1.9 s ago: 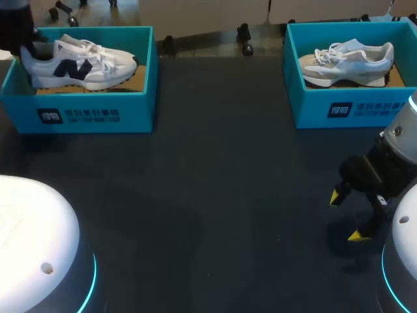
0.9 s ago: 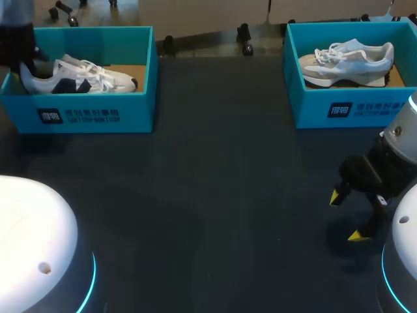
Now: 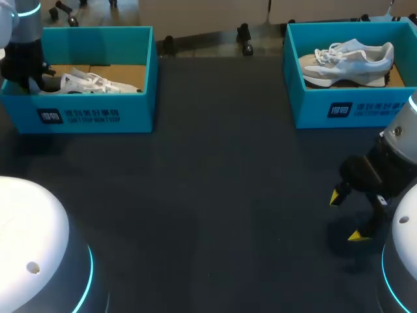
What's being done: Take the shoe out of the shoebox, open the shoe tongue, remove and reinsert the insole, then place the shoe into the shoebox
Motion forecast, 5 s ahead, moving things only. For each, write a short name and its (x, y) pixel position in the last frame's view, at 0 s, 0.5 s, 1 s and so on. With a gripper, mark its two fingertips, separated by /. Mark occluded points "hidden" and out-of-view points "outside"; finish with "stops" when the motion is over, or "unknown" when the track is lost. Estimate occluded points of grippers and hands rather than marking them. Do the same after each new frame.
robot's left gripper: (37, 96)/(31, 95) (38, 101)/(33, 100) (40, 102)/(34, 101) (47, 99)/(27, 93) (44, 82)/(17, 77) (28, 70)/outside (23, 66)/outside (20, 64)/outside (15, 65)/outside stops
robot's right gripper: (351, 239)/(335, 207) (351, 239)/(335, 207) (352, 239)/(335, 207) (351, 239)/(335, 207) (351, 239)/(335, 207) (351, 239)/(335, 207) (351, 239)/(335, 207) (351, 239)/(335, 207) (351, 239)/(335, 207) (354, 235)/(337, 203) (360, 219)/(352, 189)

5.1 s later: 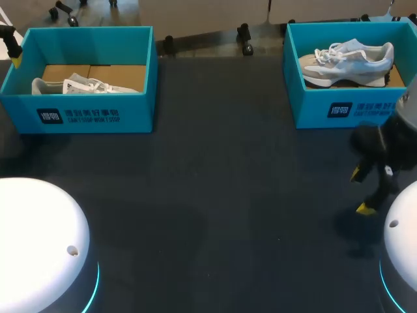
robot's right gripper: (361, 213)/(356, 184) (372, 186)/(378, 160) (376, 164)/(389, 141) (386, 134)/(410, 118) (404, 82)/outside (404, 80)/outside (415, 56)/outside (409, 38)/outside (410, 37)/outside (392, 35)/outside (391, 36)/outside

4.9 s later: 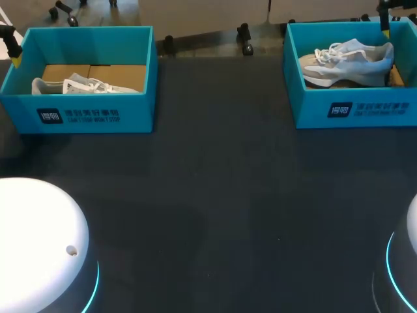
white and beige sneaker: (348, 65) (348, 65) (348, 65) (348, 65) (348, 65) (348, 65) (348, 65) (348, 65) (347, 64) (346, 63) (352, 53)
robot's right gripper: (391, 36)/outside (382, 39)/(414, 32) (381, 48)/(407, 43) (379, 51)/(407, 45) (379, 55)/(404, 50) (378, 59)/(400, 55) (378, 65)/(398, 62) (375, 70)/(397, 67) (381, 70)/(389, 69) (385, 65)/(390, 64) (395, 54)/(401, 53)

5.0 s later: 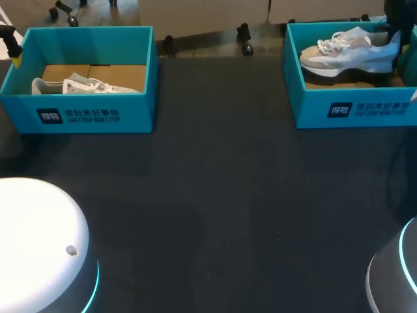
white and beige sneaker: (352, 53) (359, 50) (365, 39) (367, 24) (356, 13) (328, 14) (316, 20) (313, 25) (281, 48) (264, 78) (264, 80)
robot's right gripper: (395, 54)/(401, 53) (403, 49)/(409, 48) (414, 35)/outside (416, 20)/outside (406, 9)/(412, 7) (380, 9)/(387, 8) (372, 16)/(379, 15) (367, 21)/(374, 20) (339, 48)/(346, 46) (322, 75)/(329, 74) (322, 78)/(329, 77)

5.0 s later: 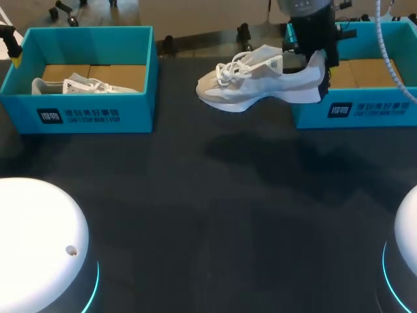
white and beige sneaker: (264, 80) (244, 112) (223, 143) (217, 164) (211, 185) (209, 200) (211, 208) (213, 211) stops
robot's right gripper: (322, 78)/(329, 77) (297, 121)/(304, 120) (285, 142)/(292, 142) (283, 151)/(290, 150) (274, 185)/(281, 185) (269, 201)/(276, 201) (269, 208)/(276, 208) (271, 211)/(278, 211) (273, 214)/(279, 214) (272, 214)/(281, 214) (258, 206)/(292, 206)

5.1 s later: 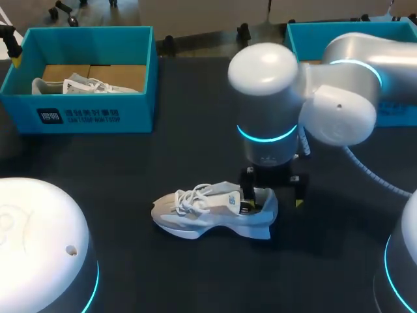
robot's right gripper: (257, 204)/(294, 204) (258, 192)/(295, 185) (268, 186)/(302, 176) (278, 192)/(302, 173) (300, 204)/(307, 178) (317, 215)/(310, 183) (326, 227)/(324, 195) (330, 231)/(329, 200) (329, 231)/(328, 200) (316, 227)/(314, 198) (296, 227)/(295, 197)

